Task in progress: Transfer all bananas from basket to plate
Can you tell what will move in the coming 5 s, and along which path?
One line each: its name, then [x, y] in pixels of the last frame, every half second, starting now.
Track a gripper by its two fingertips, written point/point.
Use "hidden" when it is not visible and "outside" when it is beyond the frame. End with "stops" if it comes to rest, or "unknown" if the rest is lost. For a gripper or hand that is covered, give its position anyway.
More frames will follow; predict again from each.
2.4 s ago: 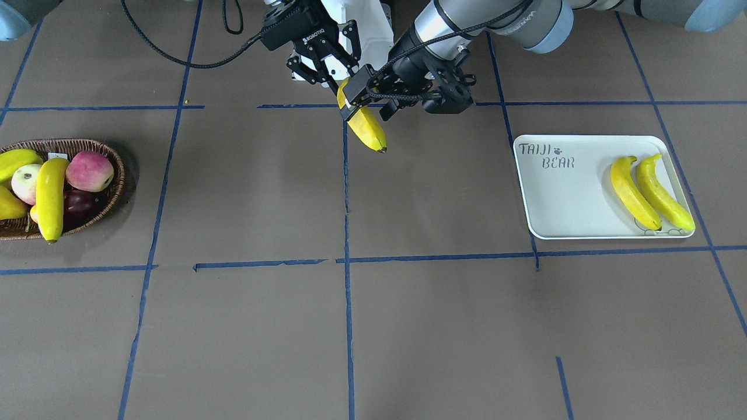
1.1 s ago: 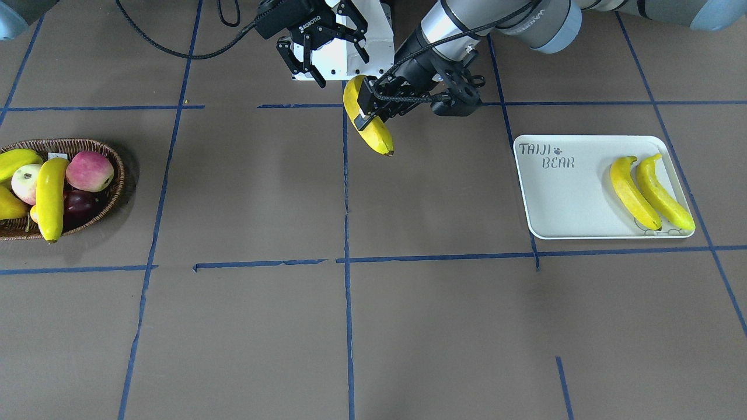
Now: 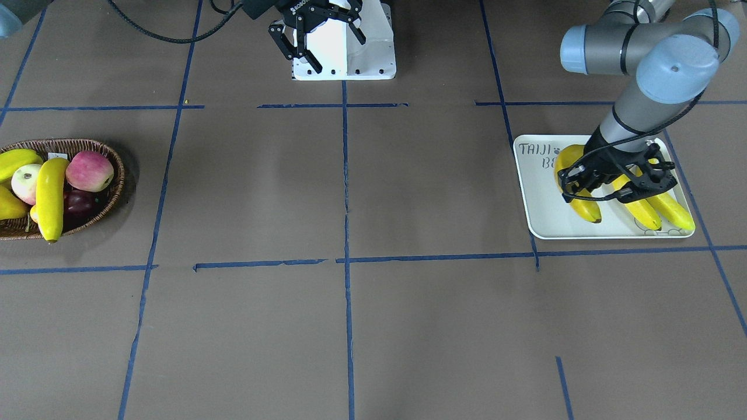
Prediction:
yellow banana: [577, 183] [594, 183] [610, 182] [608, 191] stops
robot's left gripper: [580, 195]/[566, 199] [613, 184]/[600, 189] [614, 195]/[601, 200] [622, 195]/[587, 205] [607, 181]/[568, 187] [572, 163]/[532, 169] [539, 157]/[500, 164] stops
robot's right gripper: [363, 44]/[323, 70] [360, 46]/[320, 72] [357, 49]/[317, 74] [340, 58]/[300, 80] [269, 86]/[226, 98] [154, 112]/[105, 119] [85, 142]/[33, 146] [72, 165]/[22, 167] [68, 172]/[22, 172] [63, 174]/[30, 174] [61, 172]/[41, 173]

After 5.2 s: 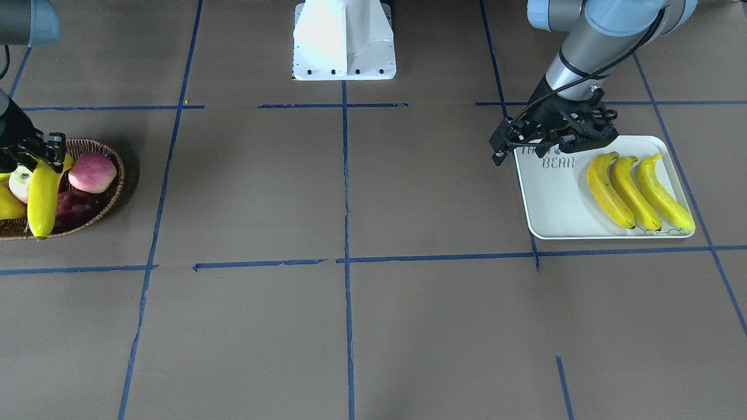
yellow banana: [44, 195] [38, 186] [71, 171] [185, 143] [289, 116] [311, 103] [333, 91] [337, 90] [340, 92] [344, 98] [420, 131]
robot's left gripper: [535, 156]/[496, 163] [536, 156]/[497, 162] [532, 154]/[493, 160] [498, 145]/[462, 149] [445, 123]/[413, 117] [398, 101]/[362, 87] [364, 99]/[325, 86] [349, 101]/[312, 90] [333, 98]/[318, 92] [338, 103]/[323, 98] [396, 151]/[382, 150]
robot's right gripper: [60, 169]/[40, 170] [29, 157]/[8, 158] [82, 143]/[62, 148] [207, 115]/[191, 122] [300, 84]/[286, 94] [330, 61]/[316, 73] [342, 54]/[328, 66] [343, 52]/[329, 64] [342, 53]/[329, 64] [347, 33]/[316, 62] [332, 20]/[298, 53]

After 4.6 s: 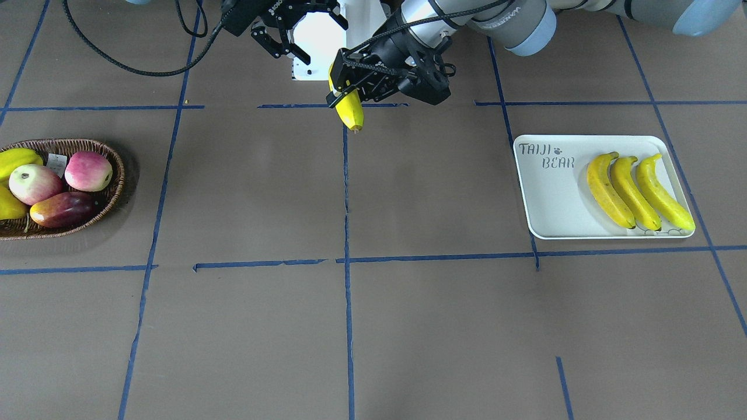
yellow banana: [345, 99] [440, 140] [520, 168] [561, 172] [564, 179] [567, 186] stops
robot's left gripper: [342, 108]/[327, 103] [420, 162]/[405, 162] [529, 182]/[515, 185] [566, 186]/[552, 190] [585, 189]/[554, 198] [602, 169]/[562, 175] [709, 148]/[657, 147] outside outside stops
robot's right gripper: [346, 28]/[312, 60] [325, 20]/[291, 53] [281, 51]/[244, 78] [241, 87]/[200, 105] [218, 99]/[174, 114] [132, 123]/[75, 134] outside outside outside outside outside

